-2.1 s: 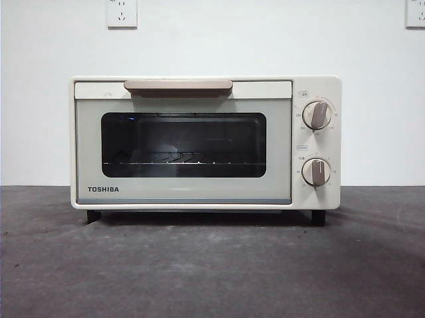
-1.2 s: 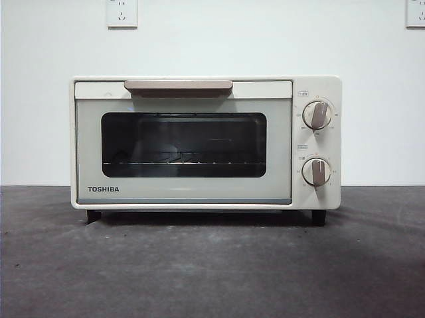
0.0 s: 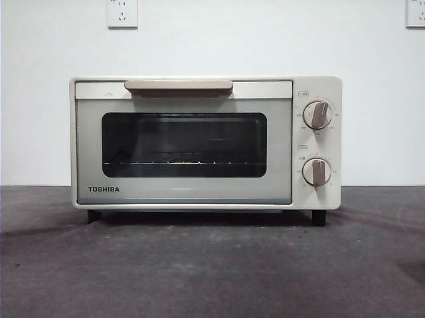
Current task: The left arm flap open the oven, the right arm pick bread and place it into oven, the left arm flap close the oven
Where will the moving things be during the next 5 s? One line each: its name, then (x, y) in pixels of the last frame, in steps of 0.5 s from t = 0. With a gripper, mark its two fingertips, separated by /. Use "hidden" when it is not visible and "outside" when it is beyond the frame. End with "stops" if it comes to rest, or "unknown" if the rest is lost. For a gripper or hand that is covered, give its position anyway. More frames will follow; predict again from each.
golden bread: hidden hidden hidden hidden hidden hidden hidden hidden (424, 148) (424, 68) hidden
left gripper: outside outside outside outside outside outside outside (39, 1)/(42, 0) (86, 14)/(92, 10) (147, 39)/(154, 33) (172, 71)/(177, 66)

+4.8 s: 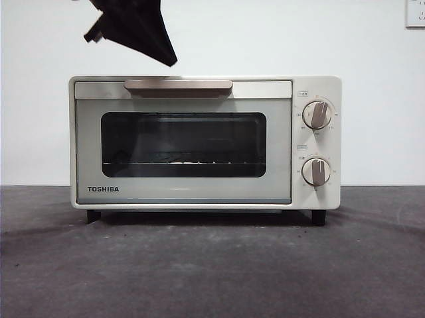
cream oven door with window and brown handle: (183, 142) (183, 142) (183, 142) (183, 141) (181, 142) (175, 152) (171, 171) (169, 202) (170, 225) stops
golden bread: hidden hidden hidden hidden hidden hidden hidden hidden hidden (375, 17) (238, 62)
left gripper: (170, 66)/(176, 61) (174, 79)/(180, 74) (169, 83)/(175, 79) (165, 82)/(171, 78) (161, 94)/(167, 89) (150, 124)/(158, 118) (132, 165)/(140, 158) (135, 198)/(143, 191) (135, 193)/(144, 185) outside outside

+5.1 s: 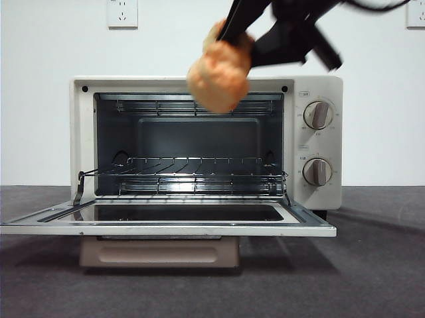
golden bread: (221, 68) (211, 112) (219, 129) (224, 136) (227, 149) (231, 152) stops
left gripper: outside outside outside outside outside outside outside (77, 76)/(84, 70) (36, 141)/(42, 136) (0, 216)/(2, 211) (4, 252)/(9, 248)
right gripper: (218, 42)/(241, 65) (210, 94)/(231, 109) (217, 115)/(236, 123) (216, 118)/(243, 133) (207, 112)/(251, 141) (210, 95)/(257, 127) (253, 17)/(314, 62) outside outside outside outside

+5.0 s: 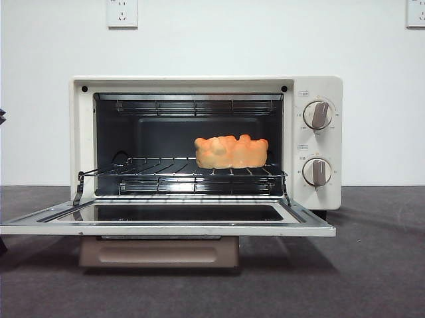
cream oven door with window and brown handle: (170, 225) (172, 172) (182, 141) stops
golden bread: (231, 152) (232, 143) (230, 144) (230, 146) stops
left gripper: (3, 254)/(7, 250) (46, 198)/(51, 192) (78, 116)/(80, 112) (74, 56)/(77, 53) outside outside outside outside outside outside outside

